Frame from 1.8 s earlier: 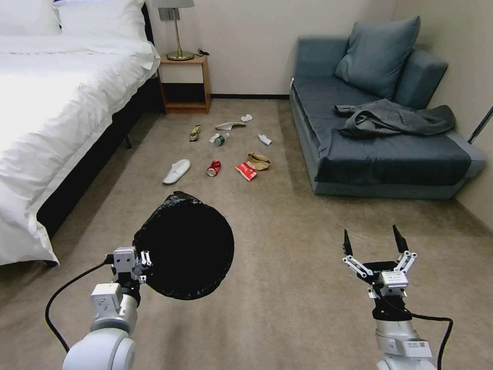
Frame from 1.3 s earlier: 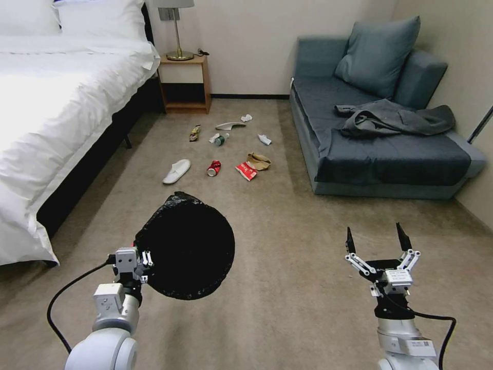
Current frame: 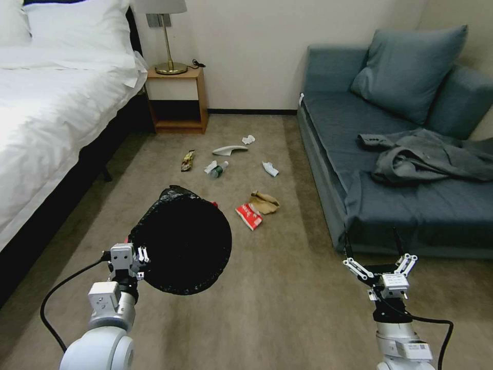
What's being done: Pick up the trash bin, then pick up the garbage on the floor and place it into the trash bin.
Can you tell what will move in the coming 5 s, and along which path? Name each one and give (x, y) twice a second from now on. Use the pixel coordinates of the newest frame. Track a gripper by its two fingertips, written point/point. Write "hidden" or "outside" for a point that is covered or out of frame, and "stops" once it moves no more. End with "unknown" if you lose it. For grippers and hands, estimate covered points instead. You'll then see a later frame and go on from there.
black lined trash bin: (181, 241) (181, 243) (180, 244) (177, 242) (176, 242) (176, 243) (176, 242) (176, 242) (177, 243) (182, 245) (194, 253)
crumpled brown paper bag: (263, 203) (264, 210) (265, 217) (268, 252) (272, 282) (280, 286) (287, 285) (296, 285) (308, 284) (320, 284) (318, 284)
red and white paper packet: (249, 216) (249, 224) (249, 232) (249, 271) (252, 305) (261, 310) (268, 309) (278, 309) (289, 308) (302, 308) (300, 308)
dented red soda can: (209, 212) hidden hidden hidden (195, 304) (204, 303) (211, 302) (221, 301) (232, 301) (246, 301) (244, 301)
robot's left gripper: (141, 236)/(142, 236) (140, 236)/(141, 236) (140, 237)/(141, 237) (136, 235)/(137, 235) (136, 235)/(137, 235) (136, 236)/(137, 236) (136, 236)/(137, 236) (136, 236)/(137, 236) (137, 236)/(138, 236) (143, 238)/(144, 238) (151, 244)/(152, 244)
robot's right gripper: (394, 231)/(347, 235) (391, 228)/(344, 234) (386, 225)/(338, 234) (384, 229)/(337, 238) (385, 229)/(338, 237) (384, 230)/(337, 239) (386, 231)/(339, 238) (386, 230)/(339, 238) (383, 231)/(337, 240) (383, 228)/(335, 237) (382, 217)/(335, 227)

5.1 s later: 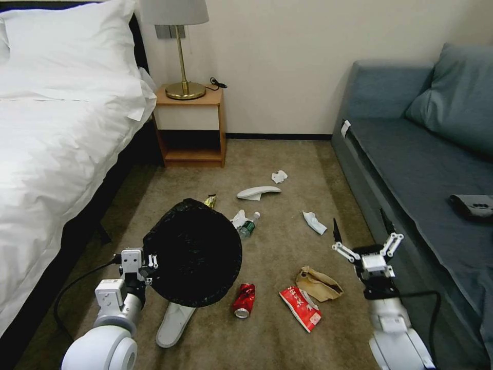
black lined trash bin: (193, 254) (194, 246) (194, 243) (191, 242) (189, 242) (188, 245) (187, 248) (185, 251) stops
robot's left gripper: (153, 245)/(154, 245) (153, 237)/(154, 237) (153, 230)/(154, 230) (152, 232)/(153, 232) (149, 232)/(150, 232) (148, 234)/(149, 234) (146, 238)/(147, 238) (144, 241)/(145, 241) stops
robot's right gripper: (381, 213)/(335, 223) (354, 221)/(321, 229) (342, 257)/(314, 267) (346, 282)/(321, 294) (343, 282)/(319, 296) (333, 276)/(311, 290) (328, 271)/(307, 285) (332, 277)/(311, 290) (331, 283)/(314, 294) (325, 284)/(319, 288) (323, 285)/(323, 285)

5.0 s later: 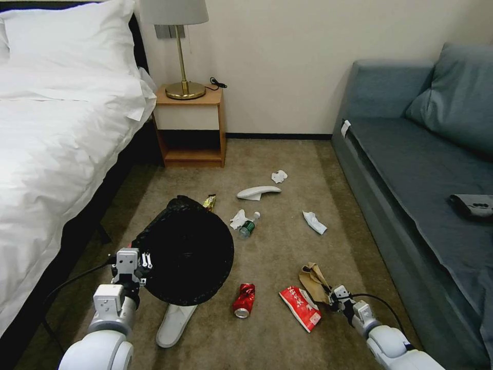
black lined trash bin: (184, 251) (189, 258) (211, 274) (230, 272) (249, 257) (264, 252) (274, 250) (267, 250) (264, 253) (234, 245) (206, 230)
crumpled brown paper bag: (316, 284) (319, 257) (318, 211) (290, 196) (267, 203) (260, 212) (261, 218) (268, 263) (265, 266) (237, 256) (209, 239)
dented red soda can: (244, 301) (244, 301) (244, 301) (253, 301) stops
robot's left gripper: (145, 242)/(146, 242) (149, 245)/(150, 245) (178, 263)/(178, 263) (197, 263)/(197, 263) (221, 235)/(222, 236) (238, 233)/(239, 233) (241, 233)/(242, 233) (237, 233)/(237, 233) (233, 236)/(234, 237) (210, 243)/(211, 243) (170, 219)/(171, 220)
robot's right gripper: (323, 285)/(323, 285) (331, 259)/(331, 259) (334, 214)/(334, 214) (303, 201)/(303, 201) (278, 211)/(278, 211) (271, 219)/(271, 219) (275, 221)/(270, 224) (284, 213)/(264, 228) (295, 200)/(264, 222) (319, 171)/(283, 194) (323, 194)/(290, 207)

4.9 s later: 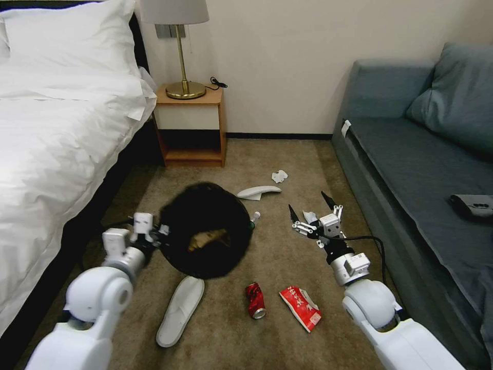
black lined trash bin: (206, 230) (205, 226) (206, 225) (210, 231) (212, 235) (212, 237) (211, 240) stops
robot's left gripper: (184, 229)/(185, 229) (155, 209)/(156, 208) (170, 215)/(171, 215) (173, 220)/(174, 220) (175, 223)/(176, 223) (175, 226)/(176, 226) stops
robot's right gripper: (320, 191)/(287, 207) (322, 226)/(293, 234) (322, 262)/(296, 270) (320, 277)/(294, 288) (321, 288)/(297, 301) (320, 286)/(296, 297) (313, 289)/(290, 300) (311, 295)/(288, 305) (307, 299)/(292, 306) (302, 300)/(300, 301) (302, 299)/(302, 299)

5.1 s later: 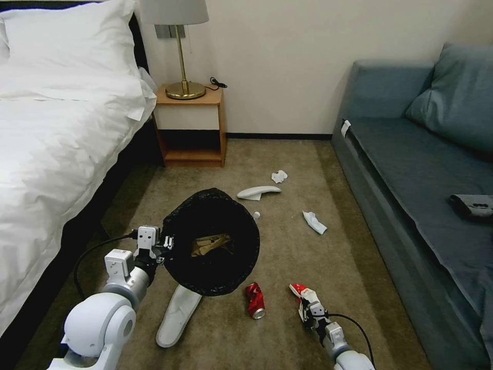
black lined trash bin: (211, 242) (210, 245) (215, 257) (224, 269) (236, 277) (247, 276) stops
crumpled brown paper bag: (212, 245) (212, 248) (217, 264) (229, 281) (241, 291) (252, 291) (257, 293) (255, 292) stops
red and white paper packet: (307, 304) (308, 284) (307, 260) (304, 230) (283, 222) (257, 235) (247, 247) (250, 251) (249, 258) (242, 278) (244, 282)
dented red soda can: (255, 301) (255, 301) (255, 301) (255, 301) (259, 301) (270, 301) (279, 301) stops
robot's left gripper: (173, 228)/(174, 228) (174, 230)/(175, 230) (176, 242)/(177, 242) (191, 259)/(191, 259) (204, 265)/(204, 265) (215, 265)/(216, 265) (223, 267)/(223, 267) (220, 264)/(220, 264) stops
robot's right gripper: (302, 299)/(302, 299) (302, 281)/(302, 281) (302, 258)/(302, 259) (299, 224)/(299, 224) (277, 218)/(277, 218) (255, 233)/(254, 233) (239, 248)/(239, 248) (244, 251)/(244, 251) (245, 253)/(245, 253) (250, 248)/(235, 261) (259, 243)/(231, 267)

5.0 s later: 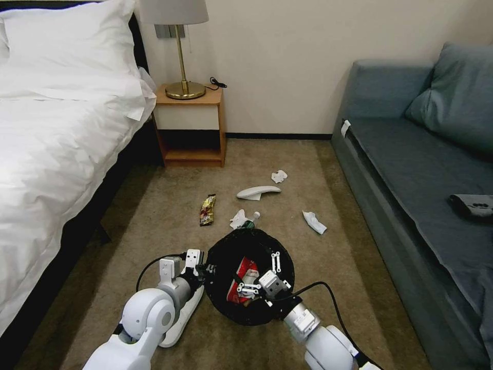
black lined trash bin: (250, 277) (242, 280) (232, 271) (221, 255) (209, 238) (215, 245) (217, 247) (218, 248) (218, 249) stops
crumpled brown paper bag: (253, 290) (246, 292) (237, 282) (227, 264) (218, 246) (223, 254) (224, 255) (225, 256) (225, 257) stops
red and white paper packet: (244, 282) (236, 284) (227, 274) (216, 256) (206, 237) (211, 245) (212, 247) (213, 248) stops
robot's left gripper: (217, 263)/(218, 263) (213, 268)/(214, 268) (195, 249)/(195, 249) (168, 227)/(169, 227) (171, 229)/(171, 229) (177, 235)/(178, 235) (178, 236)/(179, 236) (179, 238)/(180, 238) (179, 238)/(180, 238) (180, 239)/(181, 239) (182, 241)/(182, 241)
robot's right gripper: (259, 243)/(231, 267) (284, 208)/(253, 233) (303, 203)/(269, 219) (308, 225)/(277, 230) (301, 252)/(273, 259) (305, 278)/(278, 282) (303, 284)/(276, 290) (300, 285)/(273, 293) (299, 288)/(273, 294) (296, 288)/(271, 293) (294, 287)/(270, 292)

